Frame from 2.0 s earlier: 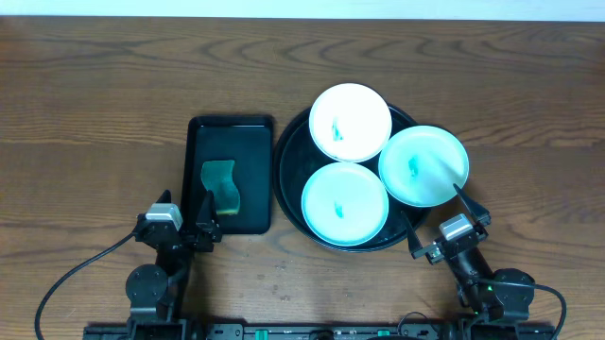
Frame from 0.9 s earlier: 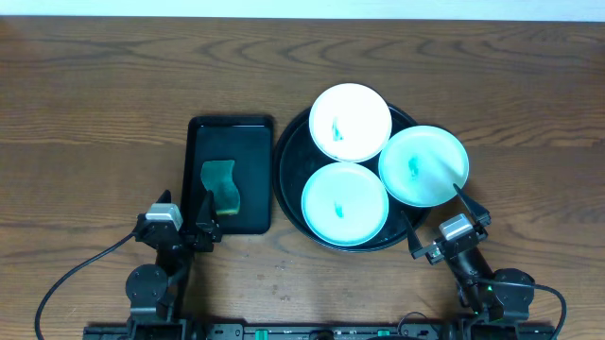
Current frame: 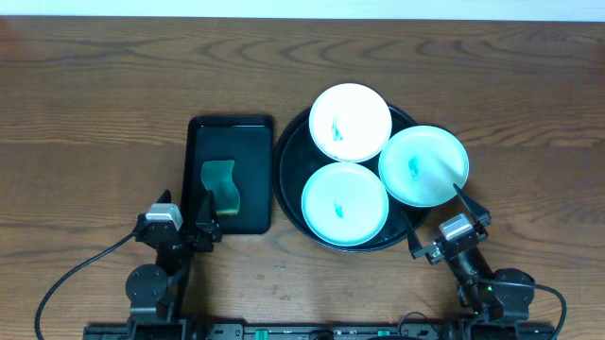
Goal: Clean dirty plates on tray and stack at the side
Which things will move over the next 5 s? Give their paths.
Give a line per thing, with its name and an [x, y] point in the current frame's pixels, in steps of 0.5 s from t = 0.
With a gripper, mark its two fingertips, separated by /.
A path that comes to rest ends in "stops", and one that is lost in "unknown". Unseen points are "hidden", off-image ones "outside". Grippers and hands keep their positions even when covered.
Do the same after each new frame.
robot's left gripper: [171, 193]/[209, 193] [170, 193]/[209, 193] [171, 193]/[209, 193] [171, 193]/[209, 193] [178, 192]/[213, 192] [177, 164]/[214, 159] [185, 181]/[224, 177] [186, 186]/[224, 182] [191, 197]/[228, 190] [192, 197]/[222, 188] [213, 193]/[232, 188]
robot's right gripper: [403, 212]/[451, 187] [403, 212]/[451, 187] [403, 212]/[451, 187] [404, 212]/[451, 187] [399, 214]/[446, 186] [411, 188]/[457, 157] [405, 161]/[440, 149] [385, 219]/[404, 219] [383, 205]/[386, 205] stops

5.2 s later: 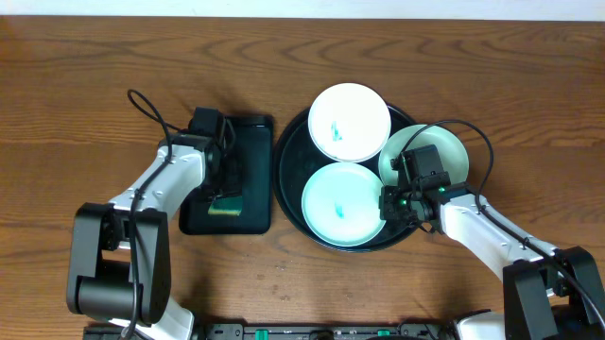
green and yellow sponge: [223, 188] [223, 189] [223, 191] [219, 180] [243, 178] [296, 190] [337, 200] [320, 194] [346, 199] [347, 210] [331, 202]
robot's left gripper: [213, 193]/[232, 190] [199, 181]/[227, 176] [222, 191]/[224, 191] [215, 171]/[217, 170] [235, 176]/[237, 175] [327, 184]/[329, 184] [336, 205]/[338, 205] [310, 193]/[313, 193] [361, 206]/[363, 206] [360, 217]/[362, 217] [305, 197]/[307, 197]

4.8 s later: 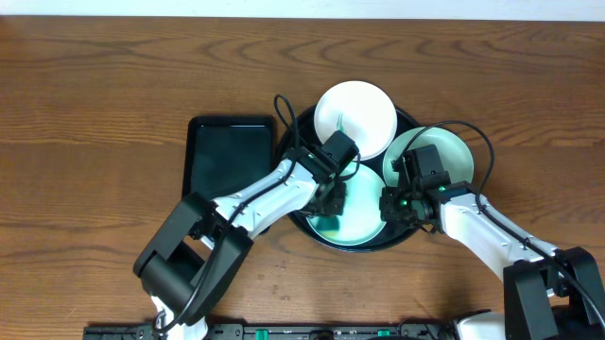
green and yellow sponge: [327, 209] [337, 193] [345, 206] [312, 203] [269, 193] [225, 183] stops
mint green plate: [346, 203] [344, 202] [342, 203] [342, 203] [342, 203] [342, 203] [345, 203] [294, 127] [231, 146] [220, 137] [230, 126]
robot's left gripper: [319, 206]/[322, 206] [329, 191]/[331, 191] [356, 210]/[358, 210] [302, 204]/[304, 204] [269, 167]/[272, 167] [209, 179]/[234, 173] [196, 160]/[233, 150] [168, 163]/[212, 154] stops
robot's right gripper: [382, 208]/[386, 208] [380, 210]/[383, 210] [381, 209]/[384, 210] [381, 209]/[384, 210] [382, 209]/[382, 209] [382, 209]/[382, 209] [386, 204]/[386, 204] [337, 122]/[337, 122] [274, 129]/[274, 129] [270, 123]/[270, 123] [276, 115]/[276, 115]

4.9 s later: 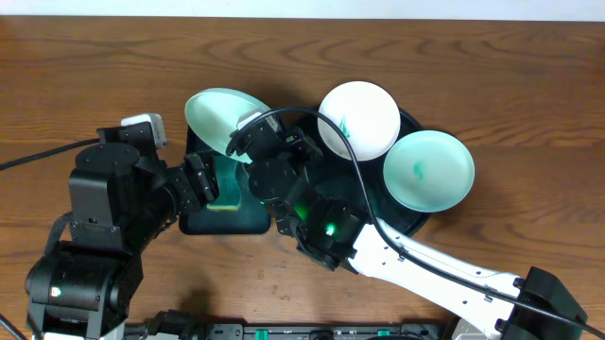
mint green plate: [229, 126] [233, 126] [245, 135] [258, 144] [369, 129] [466, 148] [504, 170] [510, 179] [515, 187] stops
mint green plate: [429, 171] [429, 171] [429, 171] [429, 171] [429, 171] [430, 171] [433, 172] [437, 174] stops
robot's right gripper: [275, 115]/[275, 115] [276, 115]/[276, 115] [277, 115]/[277, 115] [297, 127]/[297, 127] [404, 119]/[404, 119] [523, 177]/[523, 177] [543, 203]/[543, 203] [553, 209]/[553, 209] [536, 210]/[547, 223] [492, 149]/[507, 161] [424, 150]/[435, 152]

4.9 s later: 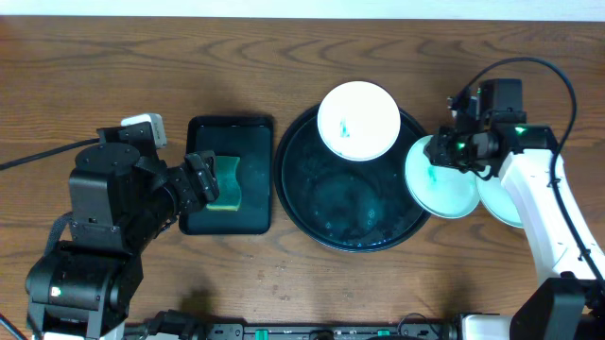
mint green plate: [441, 177] [441, 177] [441, 177] [441, 177] [441, 177] [442, 177] [445, 177] [448, 178] [448, 179] [433, 179] [420, 179]
robot's right gripper: [425, 149]/[435, 152] [424, 150]/[437, 153] [424, 150]/[437, 153] [424, 150]/[437, 153] [424, 150]/[437, 153] [428, 162]/[433, 163] [409, 185]/[409, 185] [380, 183]/[389, 182] [393, 172]/[414, 171] [349, 189]/[349, 189] [381, 149]/[402, 149]

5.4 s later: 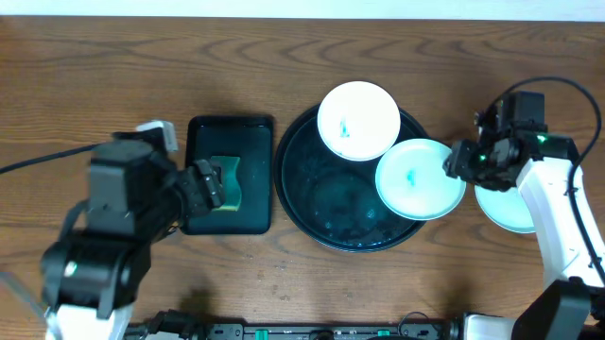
green and yellow sponge: [223, 183] [223, 183] [224, 184] [220, 185] [224, 179] [276, 177] [353, 183] [367, 193] [351, 197] [355, 199] [361, 201]
mint green plate: [421, 179] [421, 179] [421, 179] [421, 179] [412, 182] [395, 188] [379, 194] [381, 195] [366, 200] stops
white plate: [359, 121] [359, 121] [359, 121] [359, 121] [354, 120] [350, 119] [349, 119] [341, 119] [371, 120] [365, 119] [355, 118]
robot's left gripper: [178, 178]/[220, 167] [186, 197]/[224, 184] [209, 188]/[228, 183] [221, 188]/[223, 187] [208, 177]/[211, 177] [265, 165]/[267, 165] [354, 189]/[356, 189] [372, 199]/[374, 199] [343, 201]/[346, 201] [370, 206]/[372, 206] [356, 208]/[358, 208]
robot's right gripper: [444, 166]/[465, 173] [436, 182]/[457, 189] [442, 174]/[467, 182] [458, 181]/[492, 195] [446, 184]/[464, 190] [432, 198]/[432, 198] [417, 195]/[417, 195] [419, 193]/[419, 193] [414, 193]/[414, 193] [409, 190]/[420, 191] [409, 193]/[410, 193]

